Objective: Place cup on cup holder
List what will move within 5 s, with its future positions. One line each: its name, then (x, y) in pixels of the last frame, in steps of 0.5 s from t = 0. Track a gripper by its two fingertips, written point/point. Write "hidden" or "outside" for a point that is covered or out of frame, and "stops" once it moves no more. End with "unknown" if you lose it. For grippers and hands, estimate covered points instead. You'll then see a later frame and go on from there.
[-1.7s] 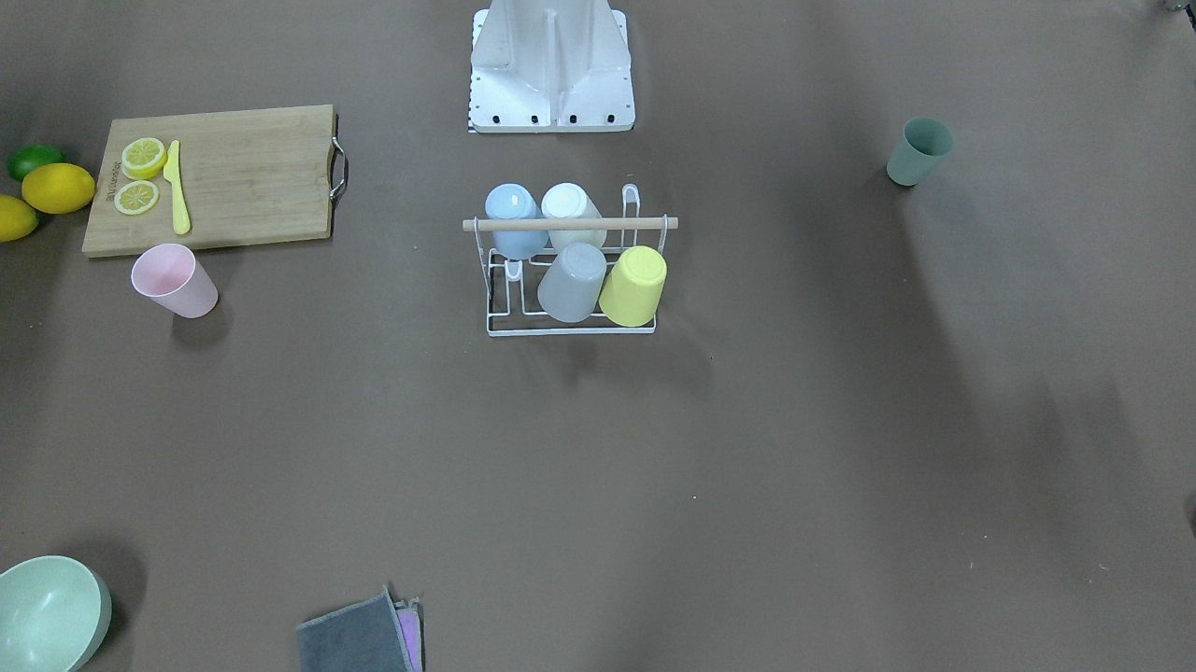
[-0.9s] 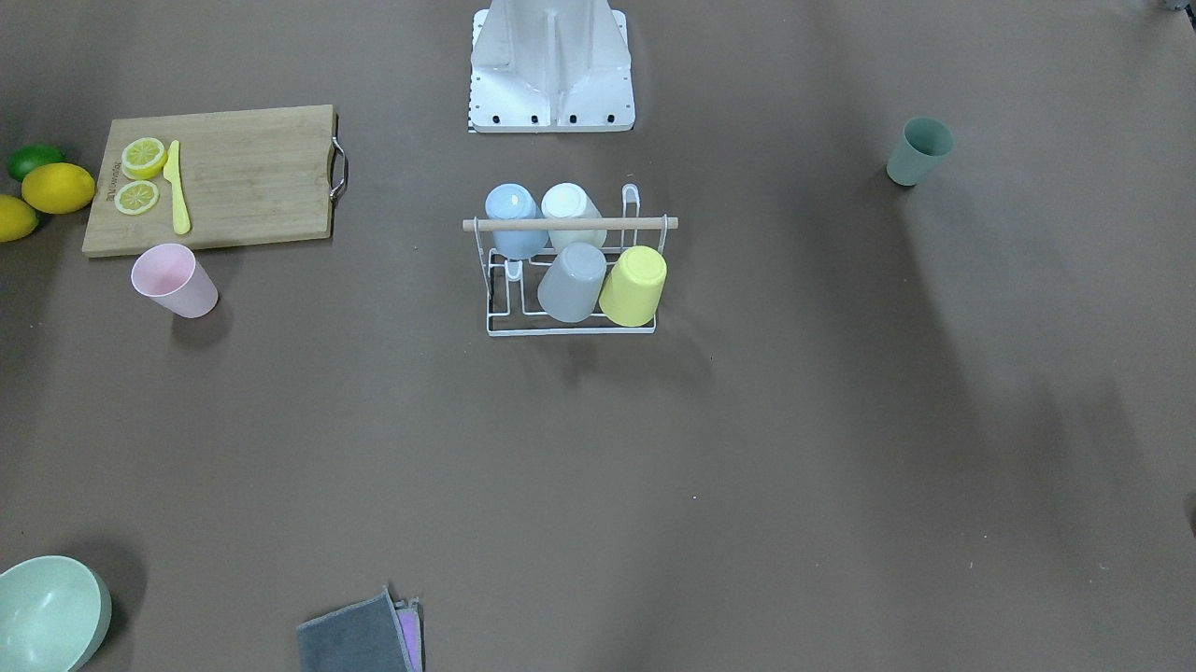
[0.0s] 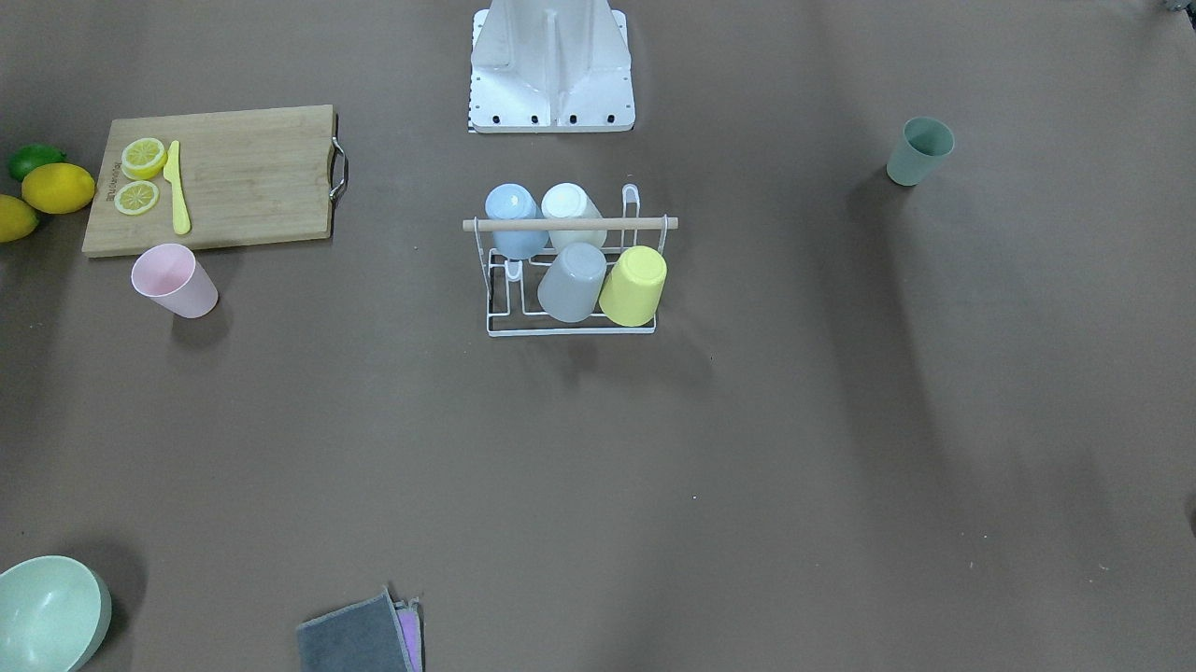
robot's left gripper: outside outside/(1174, 375) outside/(1147, 418) (1187, 401)/(1108, 416) (1108, 374)/(1034, 389) (1058, 332)/(987, 349) (1032, 270)/(963, 289) (993, 238)/(926, 250) (967, 216)/(901, 218) (962, 198)/(898, 198) (954, 186)/(892, 184)
robot's right gripper: outside outside (59, 362)/outside (107, 359)/(28, 360) (110, 365)/(33, 368) (131, 350)/(56, 350) (162, 337)/(87, 336) (200, 326)/(130, 326) (207, 320)/(139, 322) stops

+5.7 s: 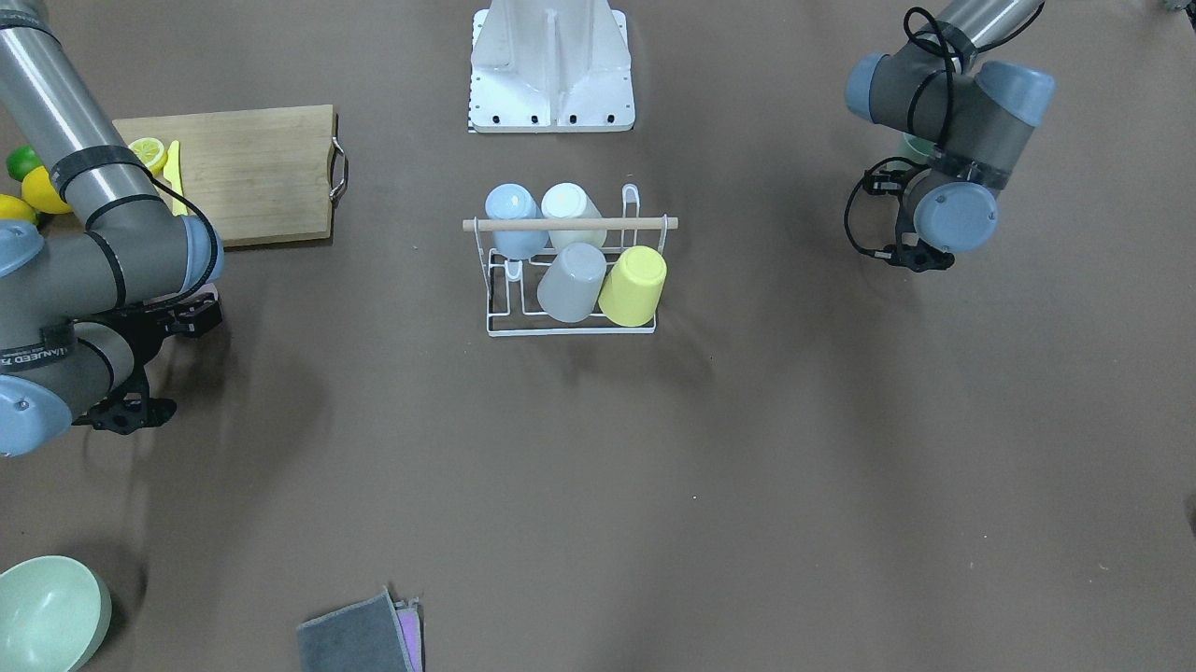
pink cup: hidden hidden hidden hidden hidden hidden hidden (18, 356) (48, 347) (80, 335) (121, 312)
green cup: (919, 151) (919, 151) (919, 151) (919, 151) (919, 151) (919, 151) (919, 151) (925, 156) (936, 167) (951, 184) (981, 229)
robot's left gripper: (945, 178)/(885, 175) (941, 174)/(881, 170) (945, 170)/(886, 164) (949, 166)/(890, 160) (949, 162)/(891, 156) (942, 159)/(887, 153) (936, 156)/(893, 152) (937, 157)/(894, 153) (947, 165)/(903, 163) (964, 192)/(918, 190) (995, 236)/(946, 236)
robot's right gripper: (217, 304)/(152, 308) (223, 296)/(160, 300) (220, 290)/(163, 292) (213, 289)/(165, 290) (204, 297)/(155, 298) (150, 326)/(100, 328) (62, 364)/(13, 373) (54, 365)/(10, 381) (88, 361)/(55, 386) (104, 333)/(91, 371) (112, 301)/(121, 353)

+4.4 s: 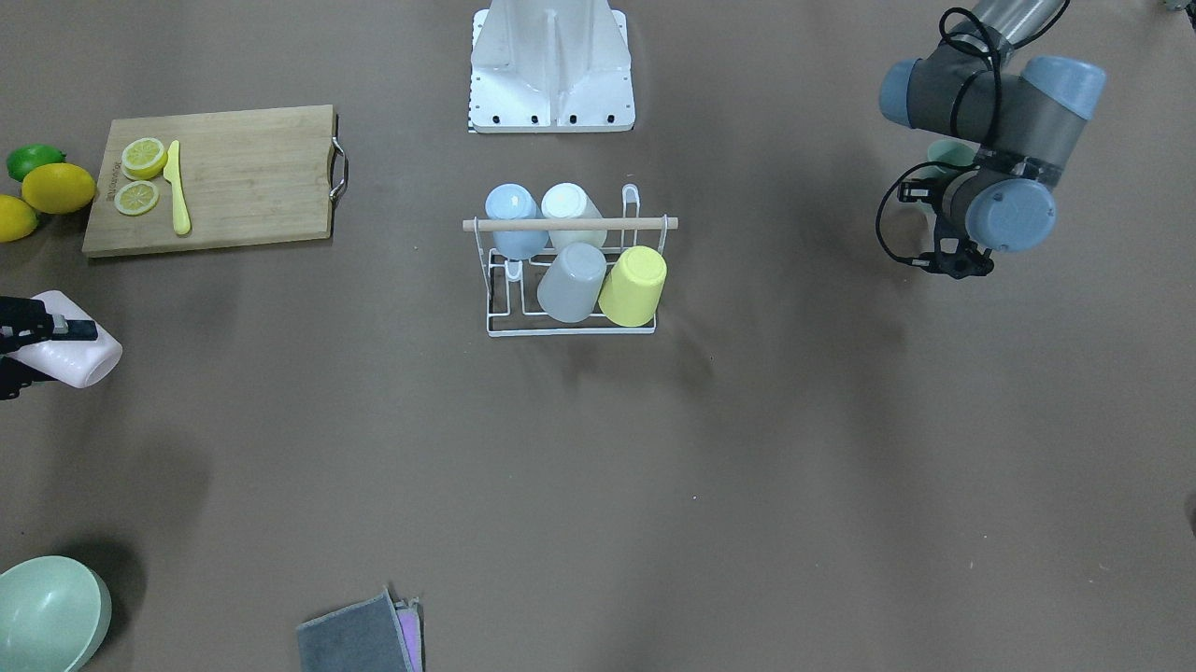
pink cup: (73, 340) (113, 317) (153, 294) (203, 271) (279, 251) (354, 237) (406, 228) (458, 219) (474, 224) (486, 231) (498, 237)
green cup: (946, 175) (975, 221) (1005, 266) (1026, 304) (1053, 359) (1036, 377) (957, 336) (879, 296) (810, 259) (741, 223) (672, 188)
robot's left gripper: (961, 185)/(915, 184) (988, 228)/(940, 227) (1024, 275)/(971, 276) (1050, 327)/(995, 330) (1077, 391)/(1018, 394) (1110, 433)/(1049, 426) (1062, 407)/(999, 379) (923, 348)/(861, 304) (818, 301)/(761, 257) (741, 261)/(689, 221) (687, 222)/(638, 186)
robot's right gripper: (103, 341)/(87, 375) (108, 307)/(113, 356) (157, 267)/(183, 328) (224, 230)/(259, 294) (279, 209)/(319, 274) (365, 200)/(405, 261) (421, 186)/(461, 241) (456, 180)/(495, 232) (472, 197)/(506, 248) (489, 203)/(522, 252) (496, 208)/(527, 256)

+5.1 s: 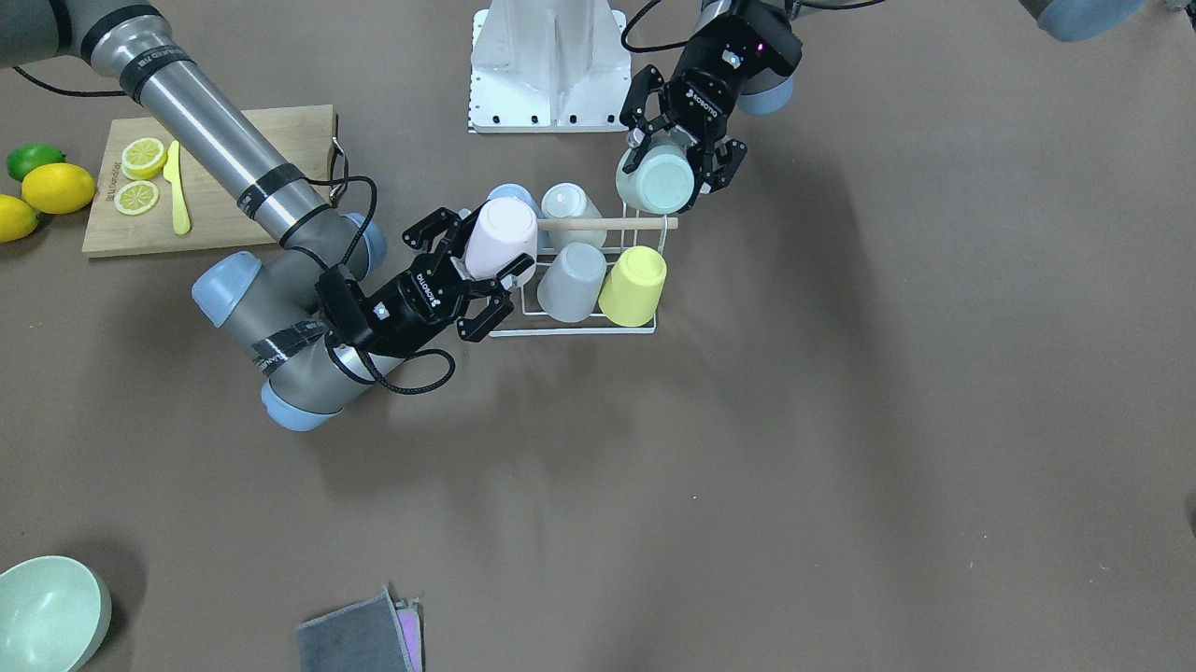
pink cup: (501, 239) (506, 236) (508, 235) (510, 248) (512, 266) (514, 284) stops
green cup: (656, 179) (648, 168) (642, 173) (642, 179) (644, 185) (646, 190) (649, 191) (652, 192) (639, 215) stops
robot's left gripper: (681, 215)/(632, 179) (670, 199)/(623, 168) (666, 207)/(619, 177) (665, 214)/(618, 185) (667, 218)/(621, 189) (669, 221)/(623, 194) (671, 224)/(624, 197) (679, 224)/(631, 198) (689, 225)/(626, 193) (698, 229)/(634, 196) (727, 278)/(656, 238)
robot's right gripper: (497, 207)/(528, 255) (504, 203)/(534, 249) (506, 203)/(536, 249) (509, 202)/(539, 247) (490, 204)/(529, 266) (442, 210)/(482, 279) (365, 190)/(408, 269) (271, 153)/(312, 239) (234, 178)/(266, 262) (223, 219)/(243, 293) (214, 228)/(239, 285)

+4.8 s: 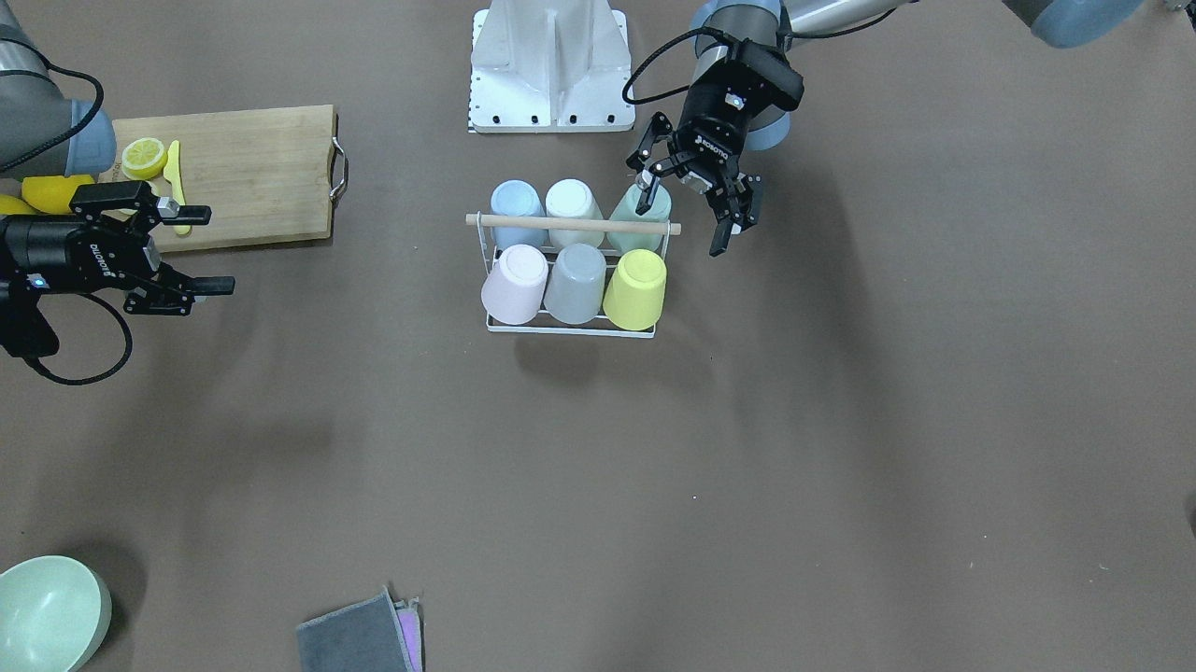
robot's left gripper: (715, 256)/(646, 219) (777, 332)/(701, 293) (886, 398)/(808, 367) (938, 434)/(861, 413) (1007, 445)/(932, 432) (1061, 439)/(988, 430) (1149, 409)/(1075, 397) outside/(1150, 362) outside outside outside
robot's right gripper: (215, 224)/(239, 289) (211, 236)/(237, 278) (186, 243)/(204, 266) (160, 241)/(153, 262) (147, 248)/(129, 261) (134, 246)/(106, 256) (98, 235)/(52, 246) (57, 230)/outside outside outside outside

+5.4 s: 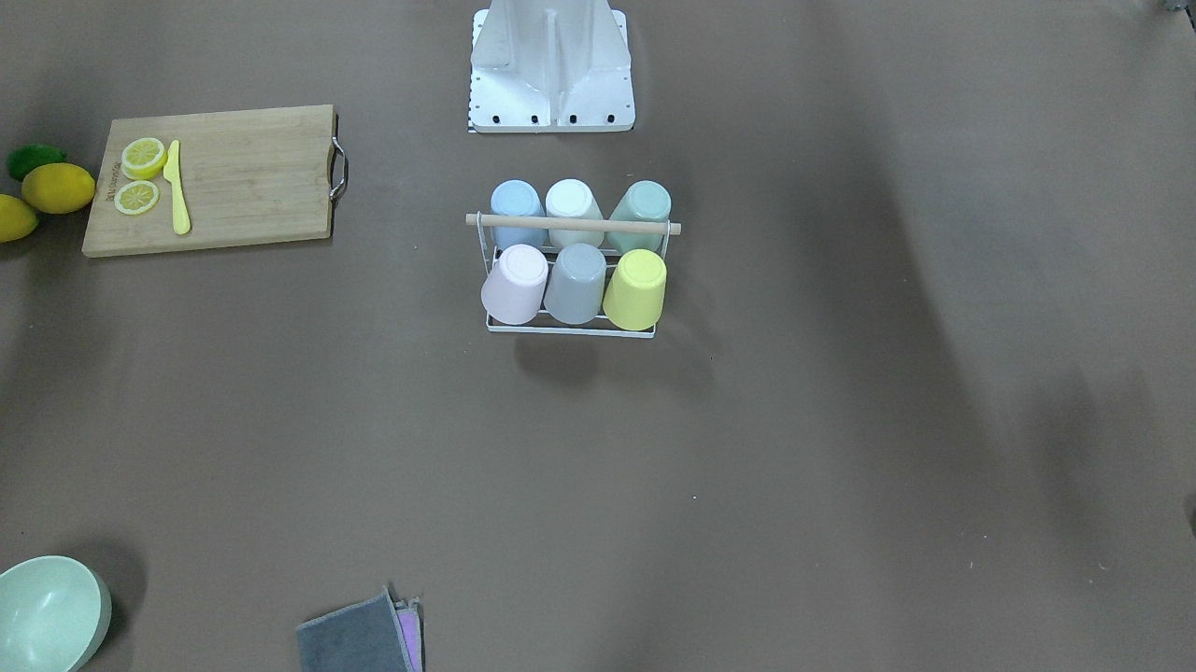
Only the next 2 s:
robot's left gripper: outside outside outside outside/(1192, 246) outside/(1189, 237)

